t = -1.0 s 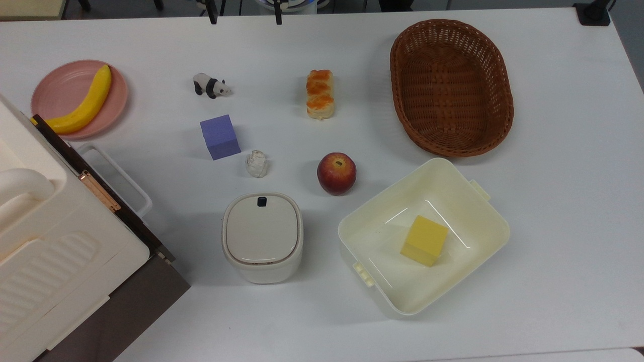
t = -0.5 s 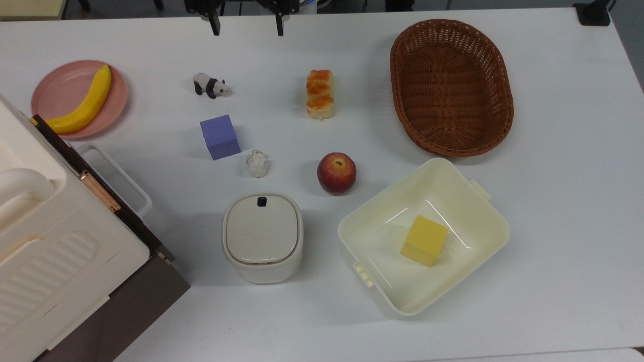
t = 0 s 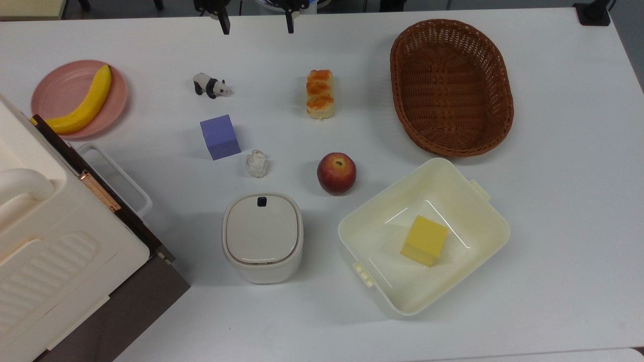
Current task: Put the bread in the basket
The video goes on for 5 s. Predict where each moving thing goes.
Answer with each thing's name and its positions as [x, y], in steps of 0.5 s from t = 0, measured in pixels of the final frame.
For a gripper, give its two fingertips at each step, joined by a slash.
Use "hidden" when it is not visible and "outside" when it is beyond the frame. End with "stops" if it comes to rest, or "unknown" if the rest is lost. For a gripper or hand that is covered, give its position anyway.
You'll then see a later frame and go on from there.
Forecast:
gripper: [230, 30]/[287, 28] [231, 32]/[288, 30] [233, 33]/[289, 30] [238, 34]/[294, 31] [250, 35]/[306, 31] [238, 36]/[293, 33] [267, 54]/[317, 49] [291, 60]/[336, 54] [306, 83]/[348, 76] [308, 90]/[349, 85] [307, 95]/[346, 90]

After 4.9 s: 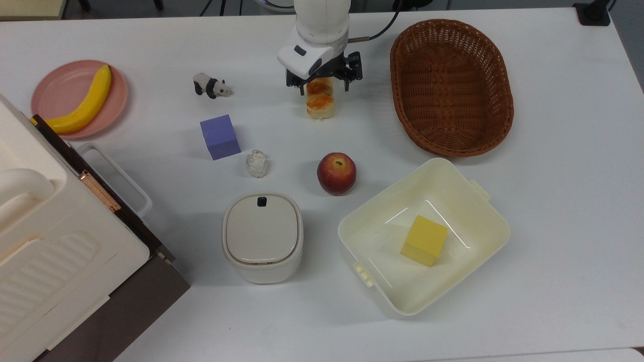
golden bread roll: [320, 95] [320, 95] [321, 96] [322, 99] [322, 100] [323, 103] [336, 105] [385, 93] [438, 79] [443, 89] [429, 95]
gripper: [307, 93]/[347, 89] [307, 98]/[345, 94] [319, 103]/[335, 101] [323, 104]/[332, 103] [325, 104]/[330, 104] [326, 106]/[330, 105] [330, 111]/[336, 111] [384, 95]/[390, 94] [446, 71]/[451, 69] [443, 82]/[468, 74] [429, 80]/[471, 69]

